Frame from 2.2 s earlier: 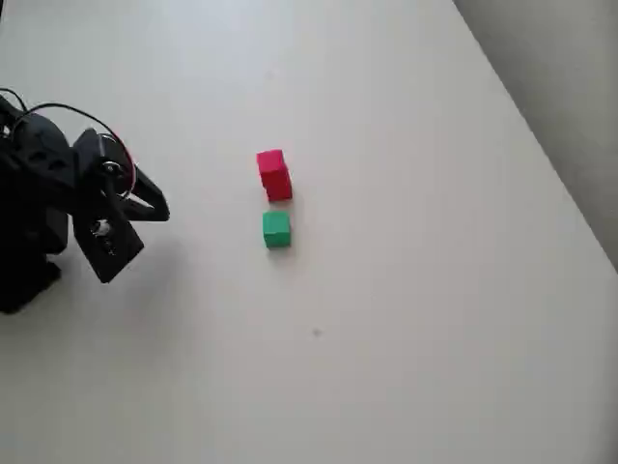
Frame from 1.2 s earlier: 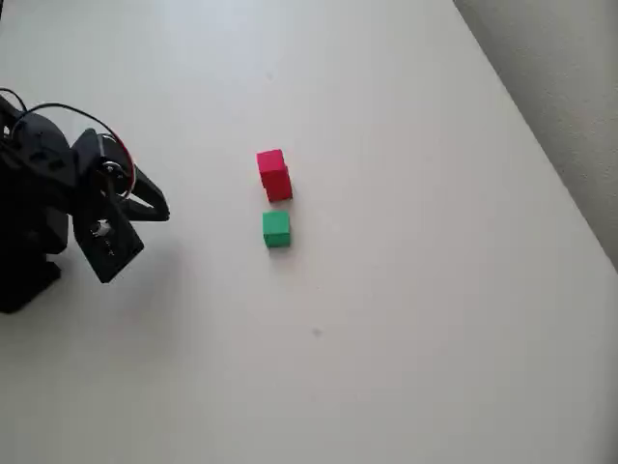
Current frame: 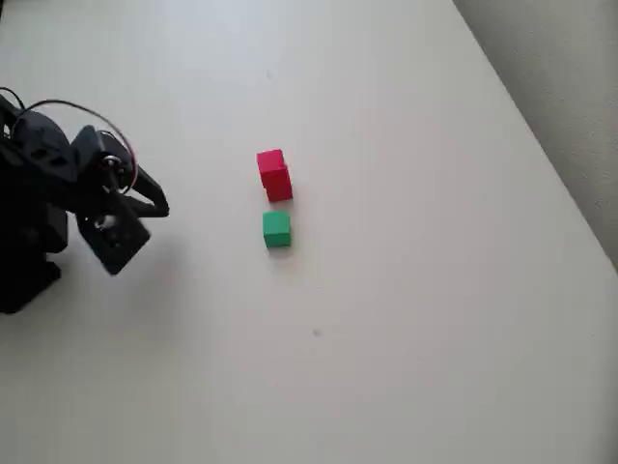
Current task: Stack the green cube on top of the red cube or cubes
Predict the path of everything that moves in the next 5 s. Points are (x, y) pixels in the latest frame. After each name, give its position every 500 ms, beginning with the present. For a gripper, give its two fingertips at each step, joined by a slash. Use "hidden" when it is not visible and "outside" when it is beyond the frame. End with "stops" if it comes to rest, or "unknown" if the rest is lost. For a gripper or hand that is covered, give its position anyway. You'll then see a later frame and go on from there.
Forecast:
green cube: (276, 229) (276, 229) (276, 229) (276, 229) (276, 229) (271, 203) (262, 160) (258, 135) (260, 136) (265, 147) (267, 149)
black gripper: (168, 208)/(166, 215) (184, 184)/(176, 201) (220, 176)/(200, 196) (274, 200)/(238, 212) (293, 223)/(255, 230) (290, 204)/(255, 210) (281, 162)/(250, 169) (276, 136)/(247, 144) (276, 134)/(248, 144) (281, 142)/(252, 152) (294, 141)/(254, 155)

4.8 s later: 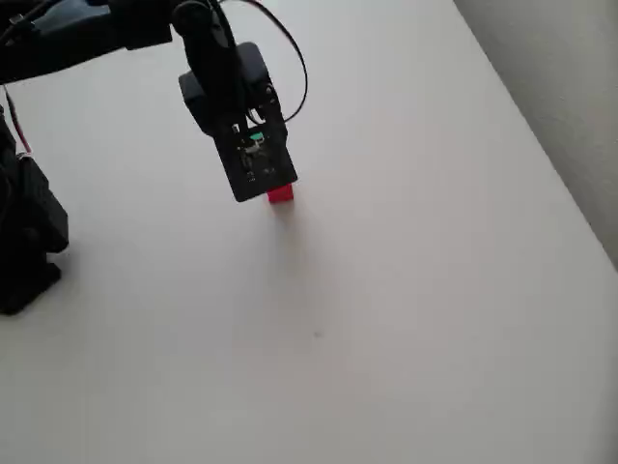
black gripper: (283, 144)/(254, 155) (311, 136)/(255, 156) (276, 52)/(204, 84) (68, 0)/(87, 31) (93, 90)/(95, 96) (141, 148)/(141, 154) (162, 193)/(161, 199) (170, 211)/(169, 218) stops

